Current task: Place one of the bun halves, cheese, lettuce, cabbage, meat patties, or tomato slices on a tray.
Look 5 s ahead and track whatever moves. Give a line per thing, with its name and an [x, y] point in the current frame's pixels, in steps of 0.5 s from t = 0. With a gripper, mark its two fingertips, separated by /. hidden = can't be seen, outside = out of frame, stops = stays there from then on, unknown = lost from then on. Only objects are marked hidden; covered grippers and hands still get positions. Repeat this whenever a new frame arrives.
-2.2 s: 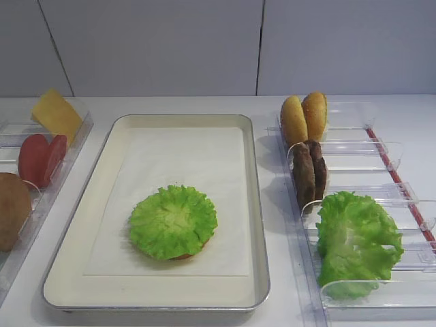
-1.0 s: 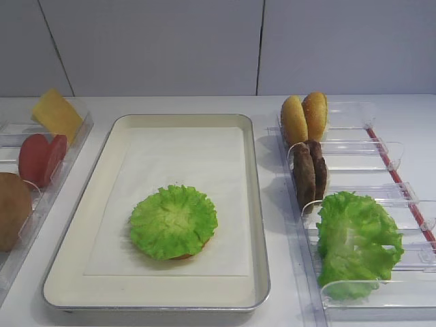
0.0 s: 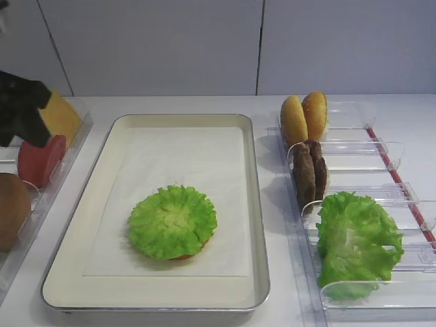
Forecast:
red tomato slice: [54, 161] [54, 161] [53, 161] [48, 146] [48, 128] [59, 126] [73, 128] [87, 130] [115, 154] [145, 178] [174, 203]
robot's left gripper: [16, 140]/[42, 141] [47, 141]/[71, 142] [52, 155]/[66, 156] [44, 145]/[48, 145] [47, 123]/[50, 123] [41, 92]/[45, 92] [47, 52]/[50, 51] [76, 120]/[79, 119] [130, 176]/[133, 175] [160, 198]/[163, 196] [169, 202]/[171, 201]

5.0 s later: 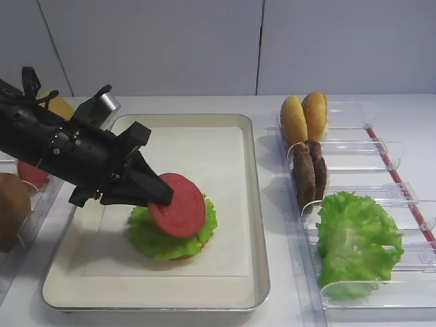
red tomato slice: [176, 205] [177, 207] [178, 209] [176, 212] [174, 216] [172, 219] stops
robot's left gripper: [169, 202]/[171, 200] [169, 200]/[171, 198] [171, 208]/[173, 206] [167, 209]/[173, 205] [158, 217]/[174, 205] [143, 216]/[162, 205] [120, 199]/[141, 192] [58, 158]/[83, 157] outside/[8, 97] outside outside

